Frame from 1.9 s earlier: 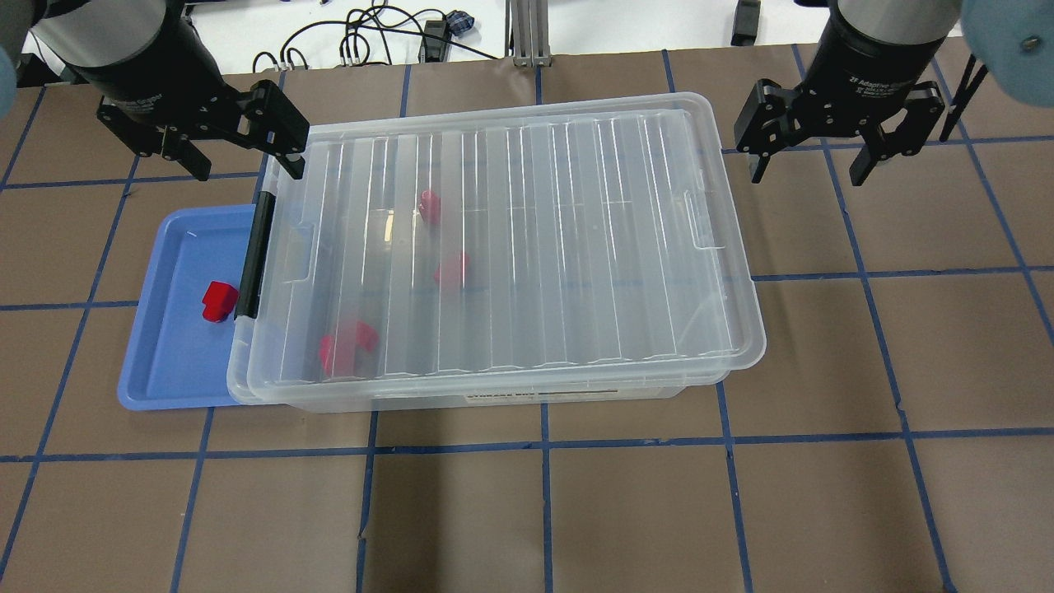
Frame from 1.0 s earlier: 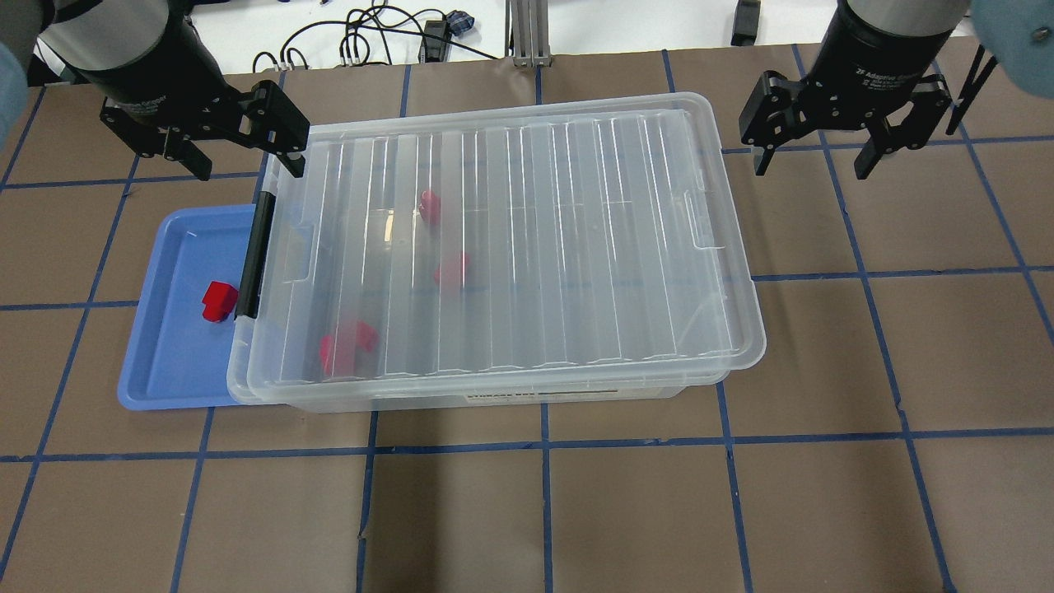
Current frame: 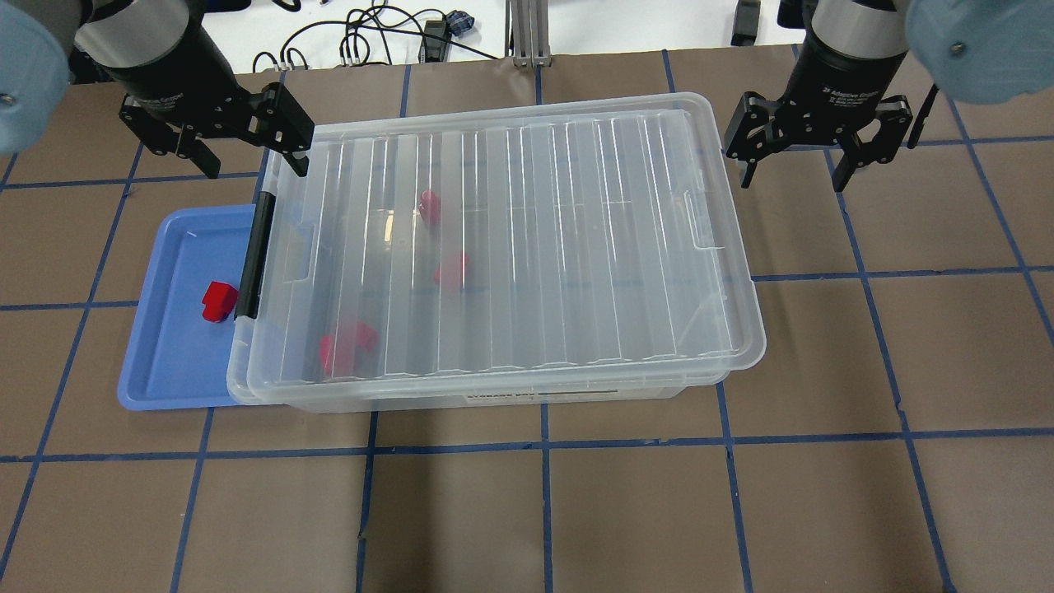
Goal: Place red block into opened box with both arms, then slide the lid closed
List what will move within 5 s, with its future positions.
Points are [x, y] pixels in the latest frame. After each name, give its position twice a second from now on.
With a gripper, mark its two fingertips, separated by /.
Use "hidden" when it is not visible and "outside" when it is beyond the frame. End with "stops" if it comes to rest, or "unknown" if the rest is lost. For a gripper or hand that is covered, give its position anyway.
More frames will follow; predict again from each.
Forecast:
red block: [219, 301] [219, 301] [219, 301] [219, 301] [219, 301] [219, 301] [219, 301] [217, 298] [208, 282] [193, 239] [224, 199]
clear plastic lid: [499, 244] [499, 244] [499, 244] [499, 244] [506, 244] [538, 242] [567, 240] [598, 236] [619, 234] [638, 234] [662, 234]
robot's left gripper: [221, 172]/[302, 169] [201, 201]/[276, 195] [179, 224]/[248, 227] [165, 260]/[227, 265] [163, 273]/[220, 287] [166, 296]/[219, 307] [181, 301]/[231, 311] [191, 302]/[235, 311] [201, 285]/[220, 288] [177, 239]/[196, 241] [213, 201]/[236, 200]
robot's right gripper: [748, 182]/[832, 186] [733, 179]/[811, 183] [720, 188]/[792, 191] [718, 199]/[789, 202] [721, 201]/[792, 203] [751, 195]/[823, 198] [782, 191]/[854, 191] [813, 186]/[886, 183] [837, 185]/[910, 179] [857, 186]/[930, 177] [882, 188]/[954, 178]

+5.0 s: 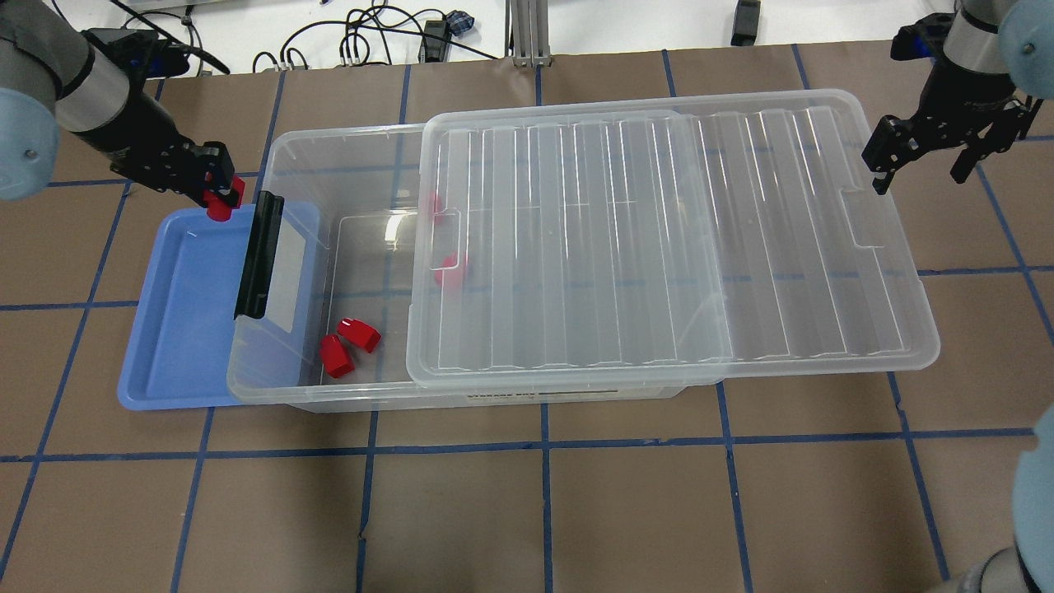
red block: [224, 199] [295, 218] [335, 251] [348, 261] [357, 265] [364, 274] [371, 284] [380, 288] stops
robot's left gripper: [213, 201]/[236, 200] [292, 218]/[317, 215] [328, 250]/[352, 245] [342, 263]/[365, 258] [350, 266]/[373, 262] [357, 276]/[380, 272] [364, 286]/[386, 283] [337, 259]/[392, 249] [298, 221]/[367, 209] [260, 206]/[339, 196] [219, 203]/[308, 198]
robot's right gripper: [882, 188]/[954, 178] [892, 188]/[965, 178] [897, 188]/[970, 177] [901, 184]/[976, 172] [908, 167]/[986, 155] [922, 142]/[1004, 129] [923, 139]/[1007, 128] [907, 136]/[989, 130] [914, 135]/[998, 129] [920, 135]/[1003, 123] [938, 120]/[1021, 105]

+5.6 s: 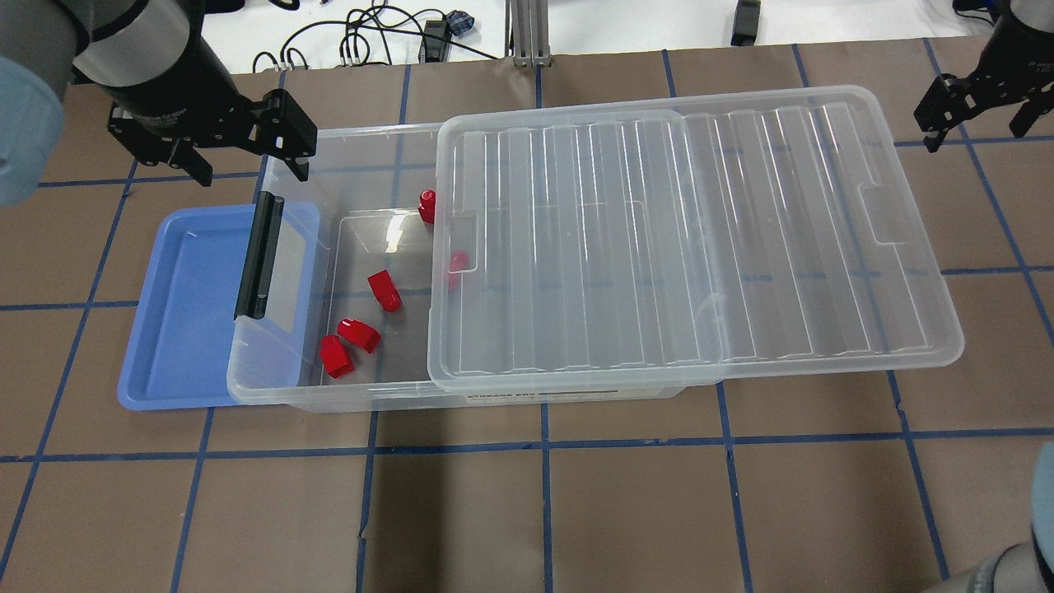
clear plastic lid: [682, 234] [682, 234] [680, 234] [648, 235] [599, 237] [538, 242] [508, 244] stops
robot's left gripper: [215, 178]/[303, 172] [214, 154]/[303, 149] [213, 144]/[303, 139] [211, 149]/[302, 145] [208, 149]/[299, 145] [206, 157]/[297, 153] stops
robot's right gripper: [933, 145]/[1012, 131] [919, 170]/[994, 158] [913, 183]/[987, 173] [890, 183]/[964, 177] [830, 181]/[903, 179] [772, 182]/[844, 186] [743, 185]/[815, 190] [738, 183]/[809, 189] [747, 164]/[820, 167] [775, 150]/[862, 153] [767, 161]/[858, 166]

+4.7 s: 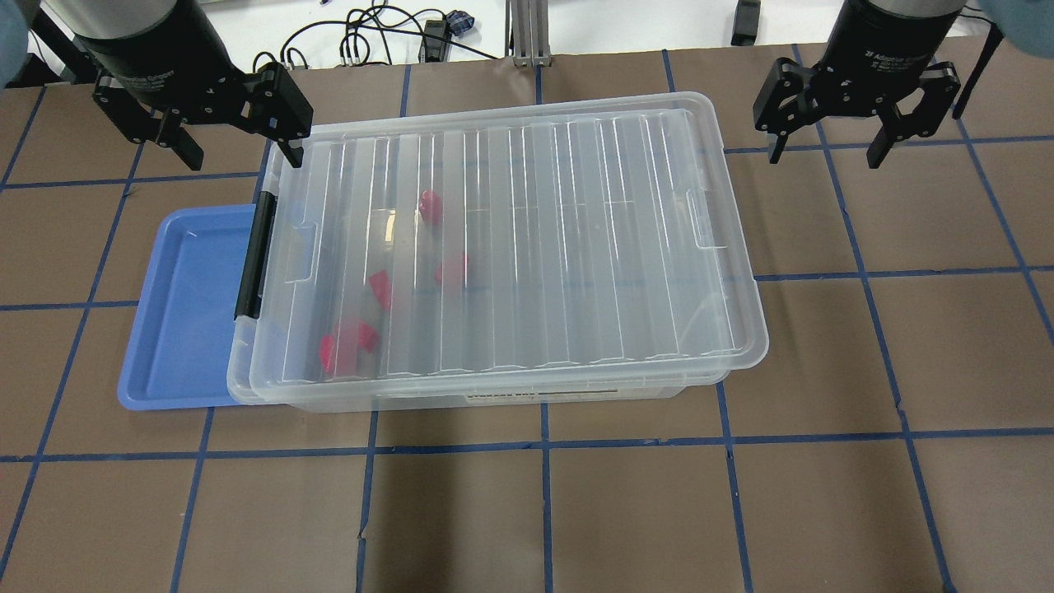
robot's right gripper: [776, 157]/[866, 161] [760, 173]/[850, 176] [761, 172]/[853, 176] stops

